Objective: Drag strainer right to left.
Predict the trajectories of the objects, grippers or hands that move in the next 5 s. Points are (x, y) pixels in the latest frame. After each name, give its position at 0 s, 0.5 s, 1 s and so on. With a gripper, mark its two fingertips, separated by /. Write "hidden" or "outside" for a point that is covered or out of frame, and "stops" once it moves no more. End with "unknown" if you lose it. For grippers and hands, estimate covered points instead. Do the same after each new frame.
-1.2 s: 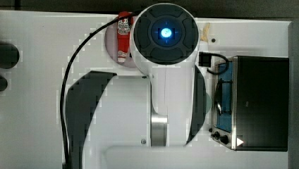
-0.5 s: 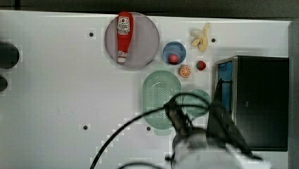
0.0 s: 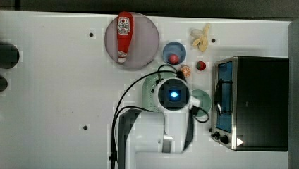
green oval strainer: (162, 100) (162, 100) (160, 100) (157, 99) (141, 103) (127, 102) (108, 104) (88, 99) (79, 98) (65, 98) (59, 97)
gripper: (169, 112)/(161, 90) (157, 119)/(154, 101) (149, 103)/(146, 84) (143, 109)/(140, 91) (131, 114)/(128, 95) (114, 110)/(113, 91) (98, 113)/(99, 94) (79, 106)/(80, 87) (68, 107)/(69, 88) (57, 105)/(59, 86) (49, 109)/(50, 90)

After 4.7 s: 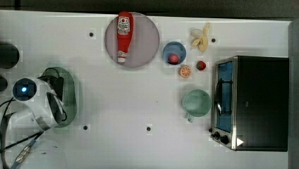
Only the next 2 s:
gripper: (52, 105)/(54, 86) (55, 112)/(54, 93) (87, 84)/(76, 59) (211, 104)/(195, 70) (223, 113)/(208, 81)

